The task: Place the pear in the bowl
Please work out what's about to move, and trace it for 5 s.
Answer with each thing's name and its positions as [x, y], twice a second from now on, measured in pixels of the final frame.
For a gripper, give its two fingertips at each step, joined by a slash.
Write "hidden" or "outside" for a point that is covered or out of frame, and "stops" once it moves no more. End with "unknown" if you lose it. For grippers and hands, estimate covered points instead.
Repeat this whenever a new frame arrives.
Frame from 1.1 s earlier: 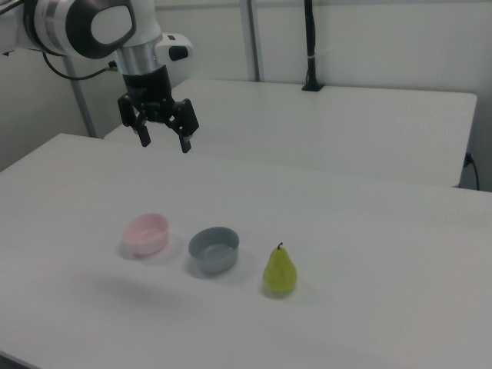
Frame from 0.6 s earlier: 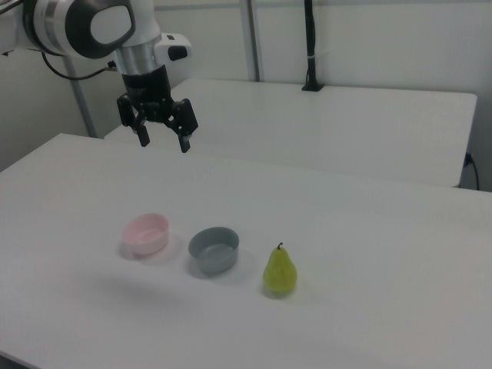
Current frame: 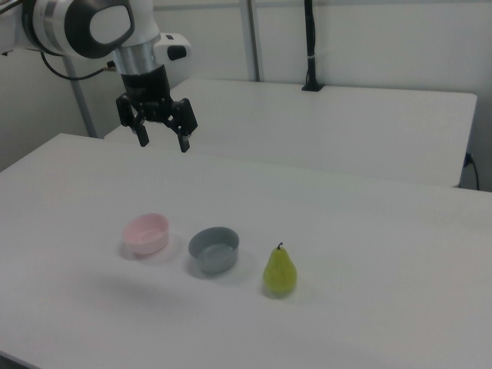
green pear: [280, 271] [280, 271] [280, 271] [280, 271] [280, 271] [280, 271] [281, 271] [257, 236] [230, 196] [203, 157] [167, 156]
gripper: [185, 150]/[148, 145] [201, 153]/[160, 151] [236, 172]/[192, 173] [275, 217]/[234, 214] [293, 254]/[254, 250] [300, 272]/[263, 268] [295, 275]/[268, 272] [285, 259]/[256, 255] [251, 209]/[221, 205] [219, 163]/[188, 160] [170, 145]/[142, 141]

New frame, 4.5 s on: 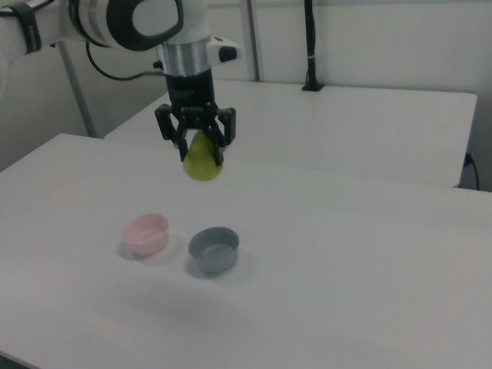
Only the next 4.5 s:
green pear: [203, 156] [166, 156] [138, 163] [141, 194] [143, 220] [143, 224] [144, 229] stops
gripper: [219, 163]/[188, 160] [170, 145]/[141, 141] [152, 169]/[126, 166] [155, 201]/[131, 198] [156, 225]/[132, 222] [160, 229]/[130, 224] [163, 204]/[132, 198] [167, 175]/[134, 170] [179, 154]/[147, 146] [189, 141]/[153, 134]

